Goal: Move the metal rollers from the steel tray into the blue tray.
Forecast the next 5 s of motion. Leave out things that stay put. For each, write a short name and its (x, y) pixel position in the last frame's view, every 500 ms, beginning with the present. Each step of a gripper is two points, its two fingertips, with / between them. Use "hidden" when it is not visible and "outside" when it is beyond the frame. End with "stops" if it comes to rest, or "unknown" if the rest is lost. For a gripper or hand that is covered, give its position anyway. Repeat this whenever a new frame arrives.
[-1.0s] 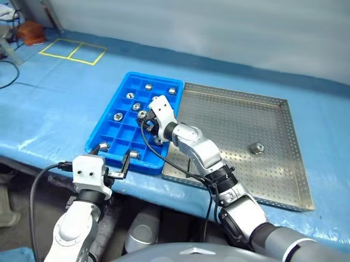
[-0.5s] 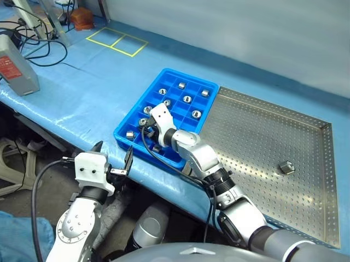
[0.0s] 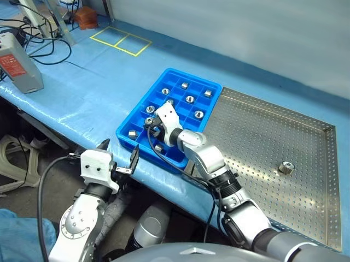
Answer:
metal roller: (149, 122) (145, 126) (131, 132) (94, 147) (88, 150) (89, 150) (90, 148) (104, 141) (124, 133) (133, 131) (135, 130)
metal roller: (287, 168) (278, 162) (262, 150) (221, 132) (214, 128) (214, 128) (199, 117) (167, 112) (156, 115) (158, 118) (159, 121)
left gripper: (109, 139)/(138, 144) (119, 134)/(146, 143) (133, 130)/(157, 141) (147, 128)/(170, 142) (149, 130)/(171, 144) (150, 132)/(172, 145) (144, 133)/(167, 145) (127, 138)/(152, 147) (118, 140)/(145, 147) (119, 139)/(146, 146) (121, 137)/(148, 145)
right gripper: (144, 127)/(155, 118) (150, 118)/(166, 108) (169, 109)/(190, 102) (201, 121)/(221, 118) (204, 127)/(223, 125) (207, 129)/(221, 127) (193, 118)/(205, 115) (164, 115)/(174, 109) (152, 118)/(162, 112) (152, 118)/(165, 112) (150, 117)/(168, 109)

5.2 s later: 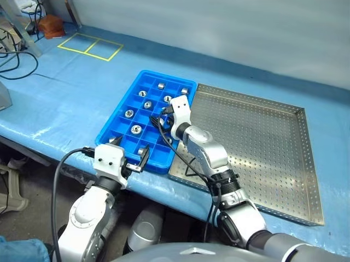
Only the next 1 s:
metal roller: (136, 129) (121, 134) (86, 151)
metal roller: (160, 122) (139, 123) (105, 135)
left gripper: (122, 136)/(148, 145) (136, 129)/(160, 141) (133, 116)/(156, 124)
right gripper: (149, 116)/(169, 108) (168, 117)/(189, 108) (191, 142)/(213, 130)

